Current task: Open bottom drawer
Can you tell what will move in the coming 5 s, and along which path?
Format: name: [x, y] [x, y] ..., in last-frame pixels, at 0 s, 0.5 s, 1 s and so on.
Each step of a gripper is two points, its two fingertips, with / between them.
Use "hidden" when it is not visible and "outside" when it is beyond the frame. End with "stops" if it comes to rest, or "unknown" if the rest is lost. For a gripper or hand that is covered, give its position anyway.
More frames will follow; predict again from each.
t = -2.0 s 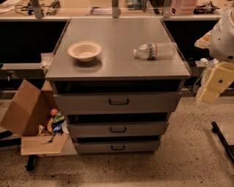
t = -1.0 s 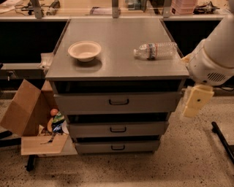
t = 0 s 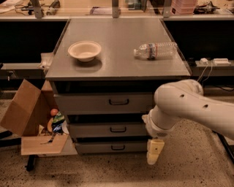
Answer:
robot gripper with yellow fingers: [142, 117]/[151, 163] [139, 124]/[146, 169] [136, 131]/[141, 175] [135, 137]/[140, 177] [133, 141]/[138, 179] [131, 145]/[136, 180] [130, 146]/[135, 180] [130, 144]/[134, 176] [131, 142]/[135, 173] [131, 140]/[133, 169] [130, 138]/[131, 166]

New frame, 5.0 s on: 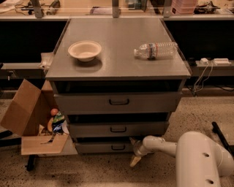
robot gripper with yellow fingers: [130, 138]/[131, 166] [129, 138]/[130, 164] [129, 140]/[129, 161] [129, 144]/[129, 157] [129, 147]/[129, 154] [129, 147]/[129, 154] [129, 147]/[129, 154] [130, 141]/[131, 162] [129, 138]/[132, 166] [128, 139]/[132, 168] [127, 142]/[132, 171]

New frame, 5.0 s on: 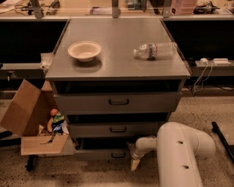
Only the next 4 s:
grey drawer with black handle: [118, 150] [118, 151] [118, 154] [118, 157] stops
robot gripper with yellow fingers: [127, 142]/[132, 171] [127, 148]/[130, 168] [128, 154]/[129, 164] [128, 159]/[129, 170] [128, 160]/[129, 170] [129, 160]/[130, 170] [129, 161]/[130, 171] [130, 160]/[132, 174] [130, 160]/[136, 184]

